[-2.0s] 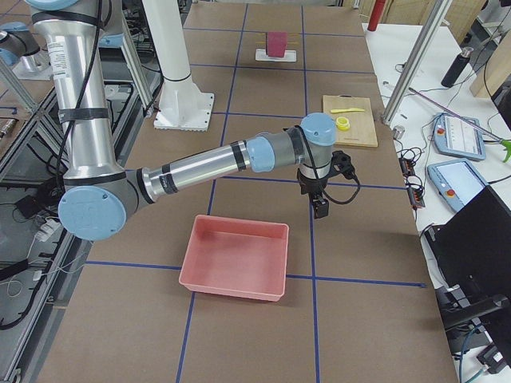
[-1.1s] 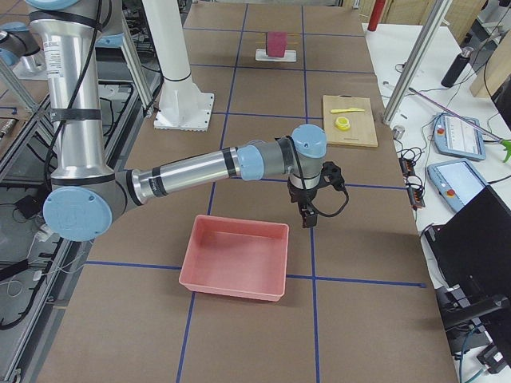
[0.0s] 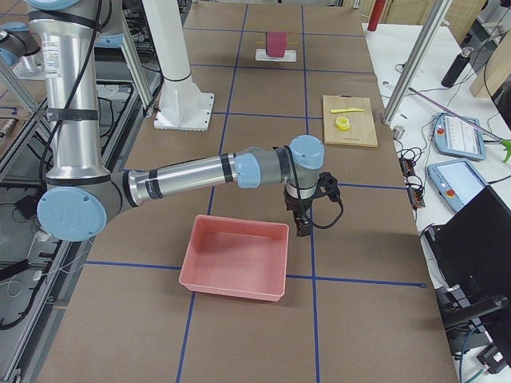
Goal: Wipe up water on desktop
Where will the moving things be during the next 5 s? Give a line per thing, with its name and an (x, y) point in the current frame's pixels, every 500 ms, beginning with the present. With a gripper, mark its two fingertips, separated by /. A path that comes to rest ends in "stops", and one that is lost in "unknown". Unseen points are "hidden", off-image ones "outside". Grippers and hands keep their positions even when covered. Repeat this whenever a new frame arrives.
robot's left gripper: outside/(278, 5) (283, 1)/(281, 7) (281, 2)/(279, 7) (281, 12)/(282, 16) (278, 25)/(280, 30) (280, 31)/(282, 35) (279, 35)/(281, 37) stops
robot's right gripper: (290, 210)/(300, 234) (291, 208)/(301, 232) (291, 204)/(301, 228) (291, 198)/(302, 220) (290, 192)/(302, 214) stops

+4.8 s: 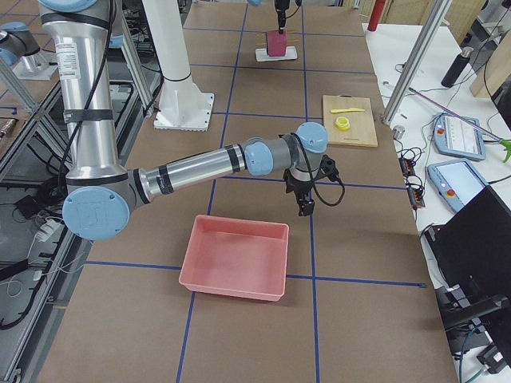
pink cloth: (276, 43) (276, 44) (276, 44) (276, 44) (275, 43) (275, 40) (278, 42) (286, 51) (291, 62) (294, 76) (293, 82)
robot's left gripper: (279, 35)/(280, 36) (279, 35)/(280, 36) (279, 35)/(279, 36) (278, 34)/(280, 37) (279, 35)/(279, 36) (279, 34)/(279, 34) (281, 30)/(282, 30) (293, 36)/(293, 36) (294, 53)/(294, 53) (299, 67)/(300, 67) (298, 73)/(298, 73)
robot's right gripper: (289, 193)/(301, 214) (289, 194)/(301, 215) (288, 194)/(300, 215) (288, 194)/(300, 215) (288, 195)/(299, 216) (288, 193)/(300, 214) (297, 165)/(310, 184) (293, 133)/(308, 148) (282, 103)/(298, 117) (272, 88)/(285, 100) (273, 80)/(287, 92)

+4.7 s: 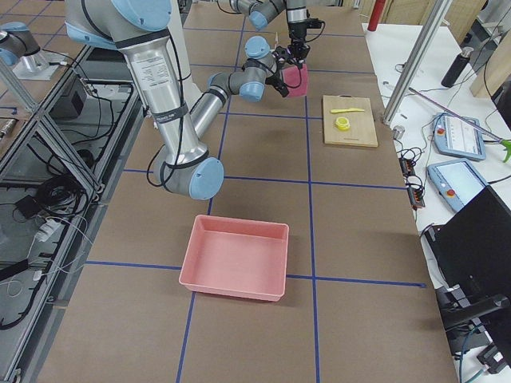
pink cloth: (295, 81) (293, 83) (291, 85) (289, 86) (288, 86) (287, 87) (282, 93) (272, 109) (271, 135) (274, 165) (271, 148)
robot's left gripper: (300, 70)/(300, 70) (297, 74)/(297, 74) (294, 75)/(295, 75) (293, 75)/(294, 75) (293, 76)/(293, 76) (293, 76)/(294, 76) (296, 65)/(306, 65) (299, 47)/(314, 45) (301, 43)/(316, 41) (303, 38)/(317, 37) (302, 36)/(314, 36)
robot's right gripper: (271, 85)/(284, 97) (275, 79)/(288, 90) (273, 76)/(287, 87) (274, 77)/(287, 87) (277, 79)/(286, 87) (281, 83)/(282, 84) (277, 90)/(278, 90) (268, 102)/(268, 103) (266, 131)/(266, 132) (271, 163)/(271, 164) (272, 144)/(272, 145)

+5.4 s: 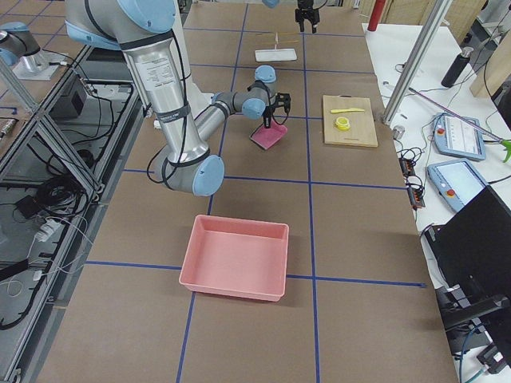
pink cloth: (269, 135) (273, 149) (272, 163) (271, 161) (269, 140) (272, 151) (278, 171) (269, 192) (256, 212) (244, 233) (236, 251)
robot's left gripper: (302, 34)/(313, 35) (301, 34)/(312, 36) (302, 32)/(312, 34) (302, 28)/(310, 31) (302, 26)/(310, 29) (302, 23)/(310, 27) (301, 21)/(309, 25) (300, 18)/(306, 23) stops
robot's right gripper: (267, 128)/(268, 129) (272, 146)/(273, 147) (272, 168)/(272, 169) (266, 145)/(266, 146) (265, 126)/(265, 126) (270, 142)/(270, 143) (275, 164)/(275, 165) (278, 177)/(278, 178) (264, 201)/(264, 202) (243, 224)/(243, 225) (230, 233)/(230, 236)

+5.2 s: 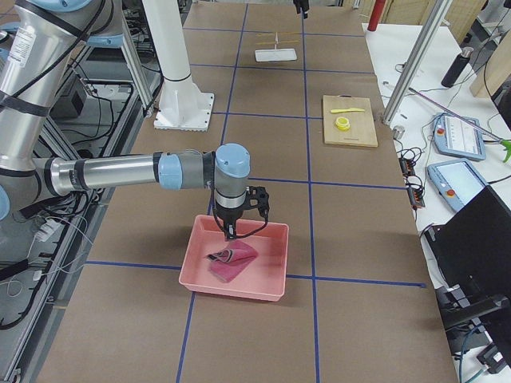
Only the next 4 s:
robot's left gripper: (298, 16)/(304, 21) (294, 15)/(300, 20) (286, 8)/(286, 15) (278, 3)/(277, 10) (273, 4)/(273, 8) outside/(275, 5) outside/(272, 3) stops
robot's right gripper: (228, 232)/(229, 240) (237, 217)/(241, 239) (264, 208)/(271, 232) (275, 213)/(282, 236) (276, 217)/(284, 241) (278, 216)/(286, 240) (279, 215)/(287, 239) (278, 216)/(286, 239) (276, 217)/(282, 241)

